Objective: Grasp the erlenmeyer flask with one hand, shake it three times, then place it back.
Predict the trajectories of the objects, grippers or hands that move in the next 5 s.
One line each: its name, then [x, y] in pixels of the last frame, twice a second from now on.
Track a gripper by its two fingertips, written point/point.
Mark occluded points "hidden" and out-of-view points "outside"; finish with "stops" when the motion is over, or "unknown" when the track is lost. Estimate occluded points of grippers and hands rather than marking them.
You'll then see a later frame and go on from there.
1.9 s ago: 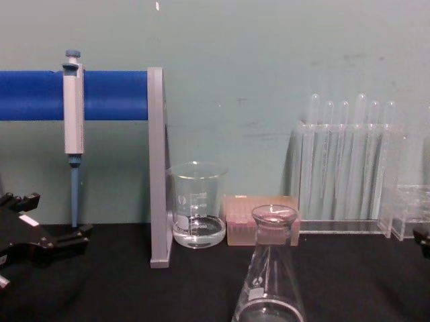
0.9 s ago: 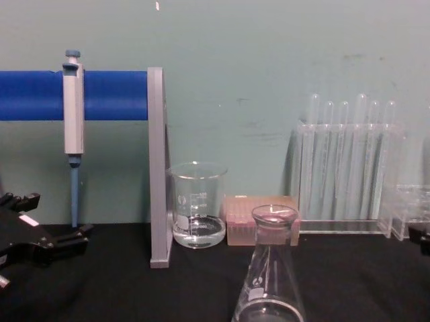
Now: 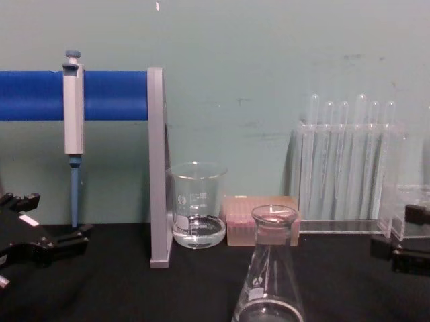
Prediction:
robot's right gripper: [374, 242]/[407, 211] [337, 254]/[365, 220] [298, 258]/[324, 223] [270, 261]/[295, 227] [255, 252]/[280, 220] [249, 249]/[275, 218] [250, 250]/[276, 219] [250, 249]/[277, 219] [250, 249]/[277, 219] [251, 246]/[274, 220] [257, 240]/[269, 226]

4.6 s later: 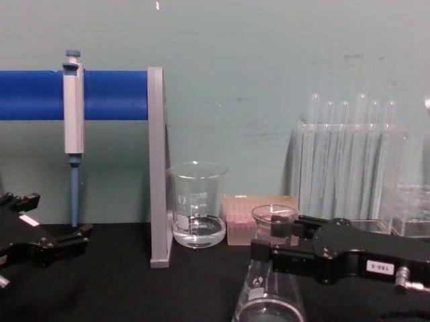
glass erlenmeyer flask: [271, 285] [271, 284] [271, 284] [282, 249] [304, 195] [324, 181] [316, 183] [283, 191] [223, 207] [258, 192] [323, 182]
robot's right gripper: [252, 245]/[272, 222] [257, 240]/[269, 226] [257, 240]/[269, 226] [268, 209]/[281, 198] [296, 135]/[315, 130] [323, 125]/[345, 121] [321, 129]/[342, 125] [273, 134]/[293, 127] [200, 149]/[219, 138] [252, 132]/[272, 125] [362, 120]/[385, 117]

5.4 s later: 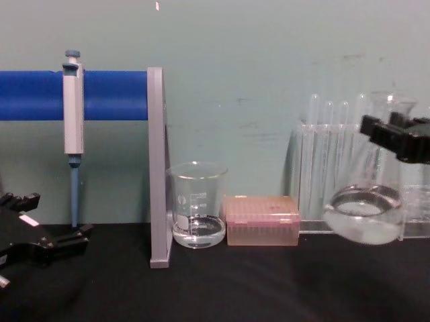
glass erlenmeyer flask: [374, 174] [267, 192] [293, 190] [352, 182] [386, 178] [326, 191] [266, 205] [251, 213] [253, 233] [253, 259] [251, 277]
robot's right gripper: [370, 122]/[393, 119] [251, 136]/[272, 129] [226, 140]/[247, 131] [322, 123]/[346, 118] [390, 125]/[415, 121] [319, 135]/[341, 129] [245, 149]/[265, 141] [237, 154]/[256, 146] [241, 175]/[258, 165] [235, 209]/[251, 197] [236, 230]/[250, 216]

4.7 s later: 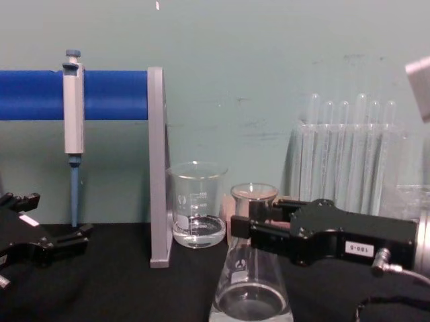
glass erlenmeyer flask: [252, 270] [251, 282] [251, 285] [252, 288] stops
robot's right gripper: [235, 220]/[250, 207] [235, 234]/[250, 220] [235, 239]/[249, 225] [235, 243]/[250, 229] [233, 247]/[248, 233] [234, 247]/[248, 234] [230, 254]/[252, 232] [226, 258]/[258, 227] [226, 261]/[257, 231] [250, 272]/[279, 240] [311, 237]/[341, 209]

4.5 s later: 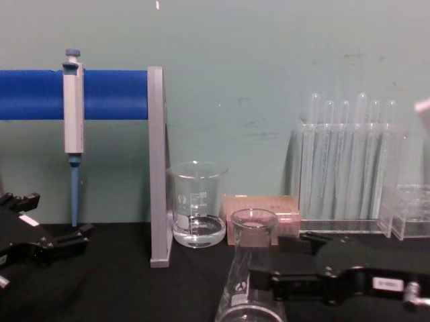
robot's right gripper: [250, 272]/[279, 240] [311, 237]/[341, 209] [349, 156]/[395, 145] [344, 214]/[391, 204] [339, 238]/[385, 227] stops

